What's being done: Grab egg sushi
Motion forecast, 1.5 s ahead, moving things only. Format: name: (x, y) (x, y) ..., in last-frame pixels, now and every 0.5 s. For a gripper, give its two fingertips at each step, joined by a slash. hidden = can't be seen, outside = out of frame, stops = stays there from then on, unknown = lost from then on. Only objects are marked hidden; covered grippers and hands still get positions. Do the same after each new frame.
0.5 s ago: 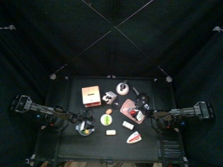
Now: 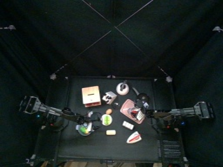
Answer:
robot's left gripper: (101, 121)/(100, 129) (107, 125)/(107, 134) (110, 128)/(110, 136) (111, 129)/(111, 137)

